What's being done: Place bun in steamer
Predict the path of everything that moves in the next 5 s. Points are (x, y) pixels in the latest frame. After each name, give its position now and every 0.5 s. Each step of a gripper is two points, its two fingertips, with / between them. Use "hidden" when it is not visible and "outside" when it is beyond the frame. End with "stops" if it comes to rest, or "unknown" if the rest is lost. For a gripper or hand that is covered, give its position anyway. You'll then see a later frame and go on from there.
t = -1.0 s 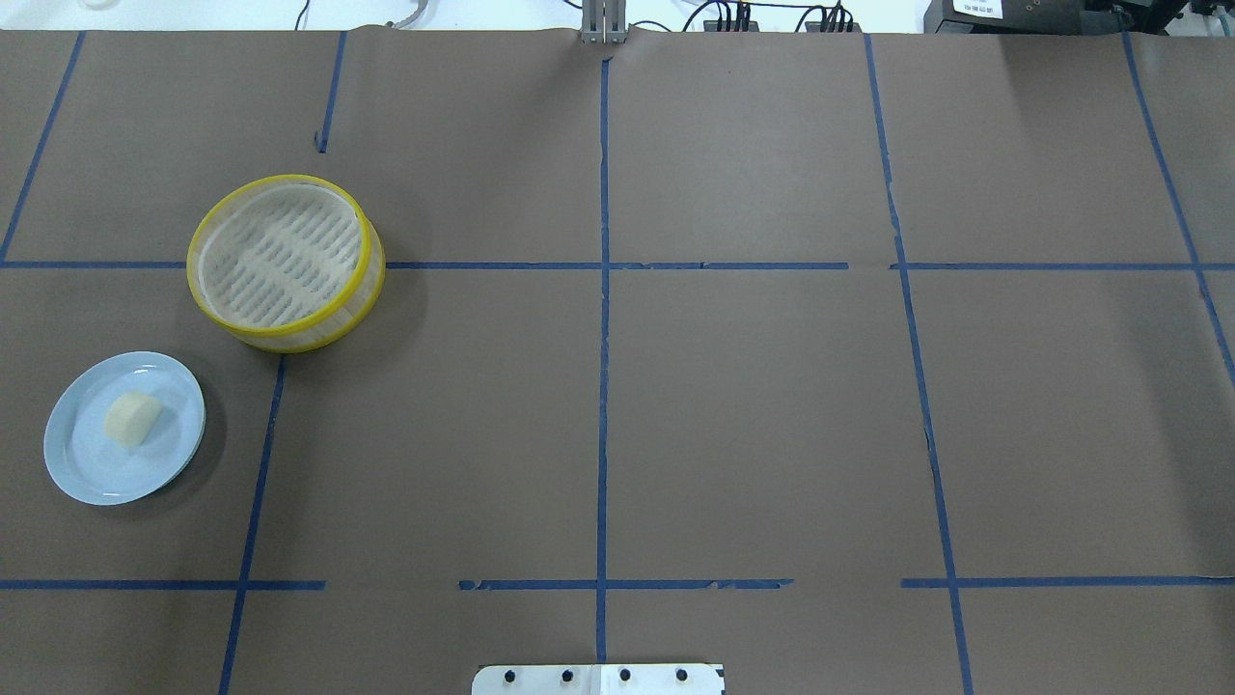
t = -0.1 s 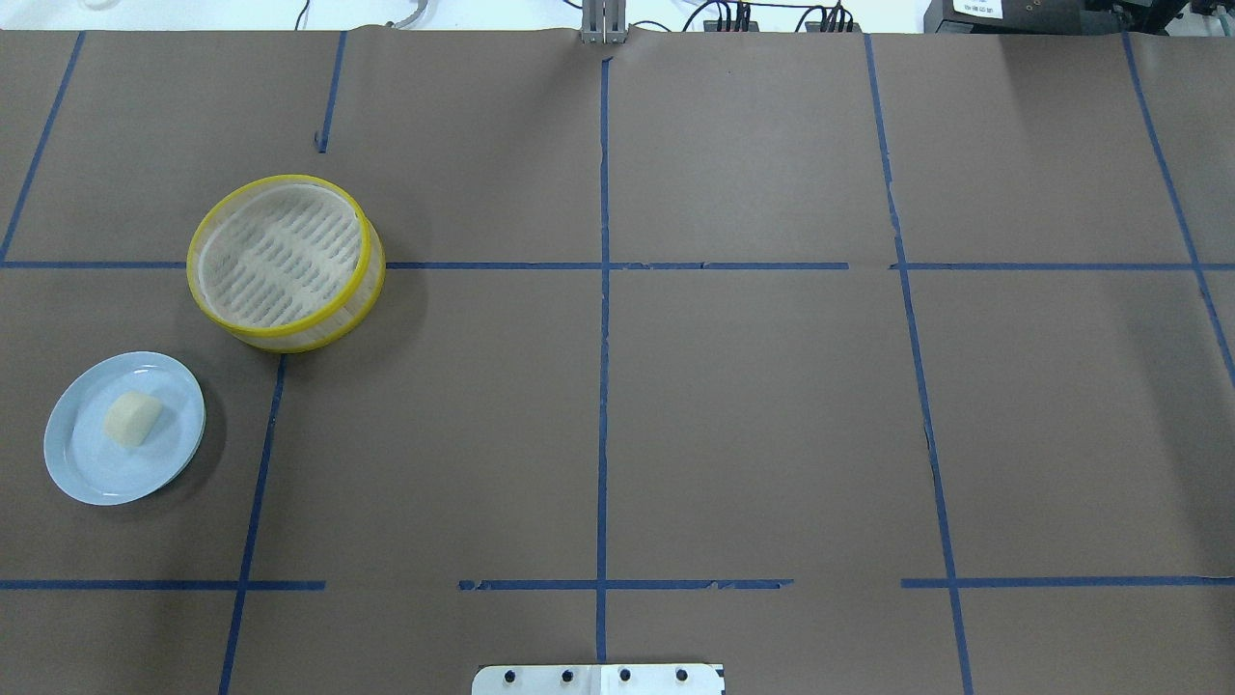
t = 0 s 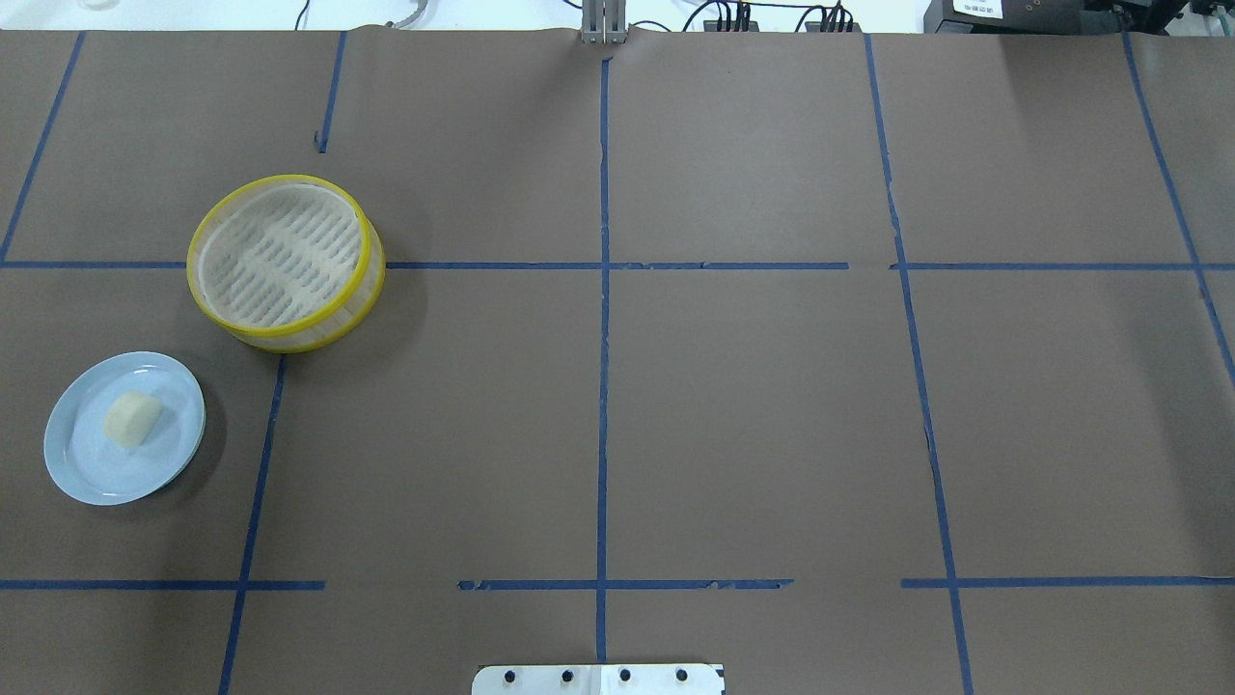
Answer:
white bun: (131, 417) (131, 417) (131, 417) (131, 417) (131, 417) (136, 411) (156, 387) (200, 347) (244, 306) (284, 270) (284, 272)
robot's left gripper: outside outside (54, 367)/(121, 382) (83, 393)/(150, 410) (102, 408)/(162, 424) (122, 413)/(153, 422) (140, 375)/(158, 380) (182, 230)/(203, 231) (263, 254)/(284, 253) (273, 274)/(294, 272) (272, 277)/(297, 275)

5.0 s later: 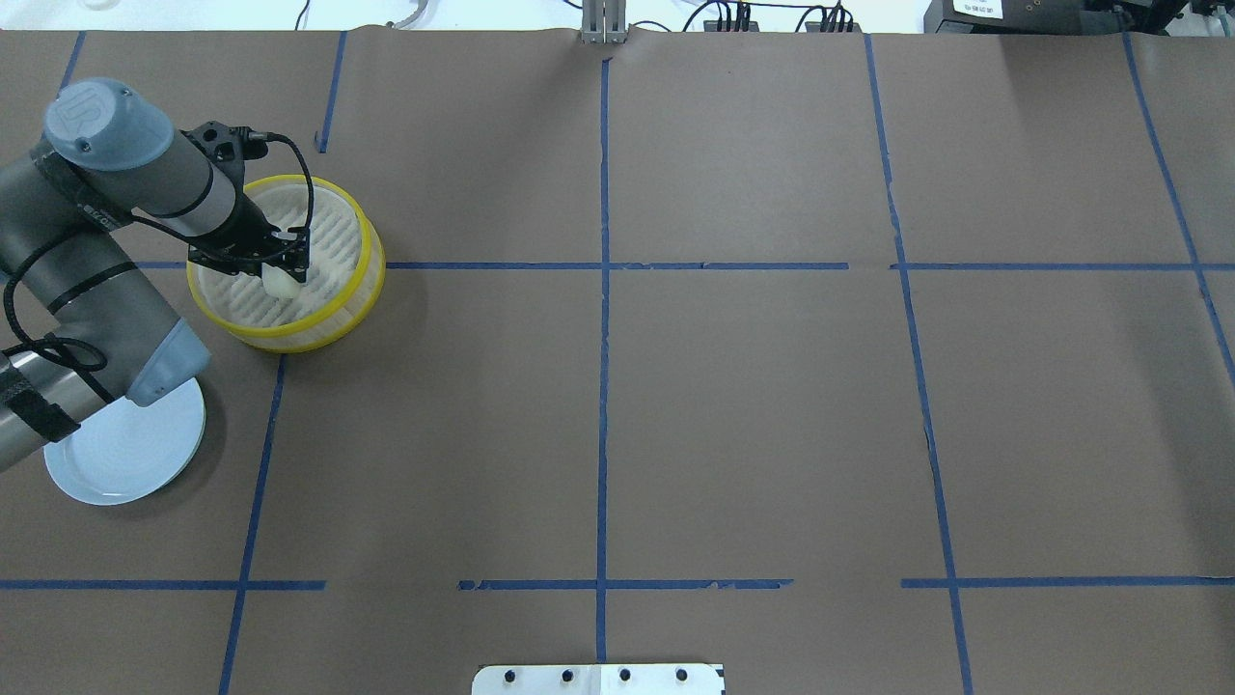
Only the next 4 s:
robot's left gripper: (272, 277)/(297, 275) (252, 269)/(309, 266) (151, 180)/(223, 179) outside outside outside outside stops

